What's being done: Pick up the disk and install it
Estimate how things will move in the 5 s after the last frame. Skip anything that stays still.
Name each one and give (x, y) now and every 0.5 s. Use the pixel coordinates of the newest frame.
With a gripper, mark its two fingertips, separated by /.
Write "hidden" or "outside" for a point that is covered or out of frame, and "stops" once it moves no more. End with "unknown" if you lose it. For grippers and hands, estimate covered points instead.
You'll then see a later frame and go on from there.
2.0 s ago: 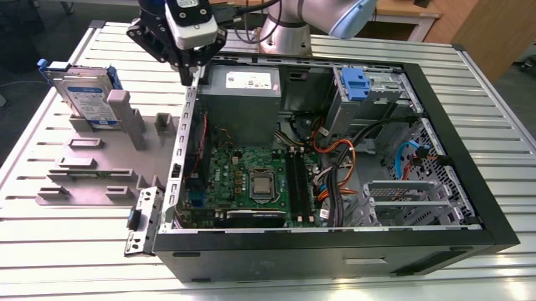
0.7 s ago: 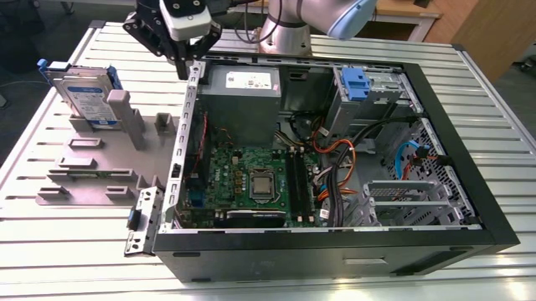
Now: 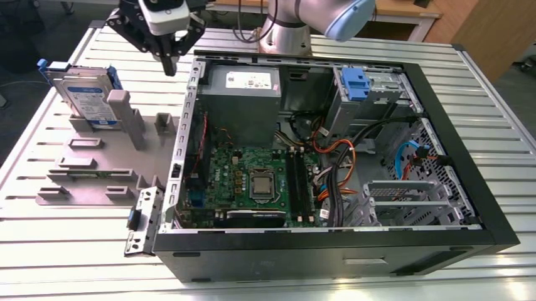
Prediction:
gripper: (172, 74)/(171, 74) (169, 73)/(169, 73) (168, 73)/(168, 73) (164, 74)/(164, 74) (164, 74)/(164, 74) (163, 74)/(163, 74) (156, 73)/(156, 73) (151, 71)/(151, 71) (139, 71)/(138, 71) (130, 69)/(129, 69) (122, 69)/(122, 69)

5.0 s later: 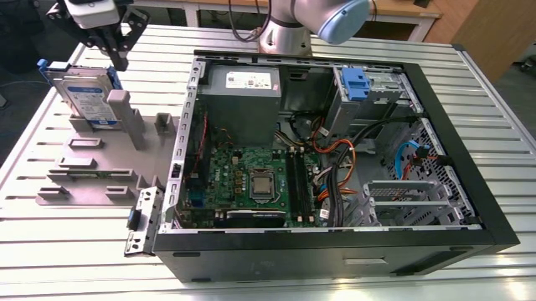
gripper: (122, 69)/(122, 69) (110, 69)/(109, 69) (103, 68)/(102, 68) (102, 69)/(102, 69) (92, 67)/(91, 67) (78, 65)/(78, 65) (64, 64)/(64, 64) (60, 64)/(60, 64) stops

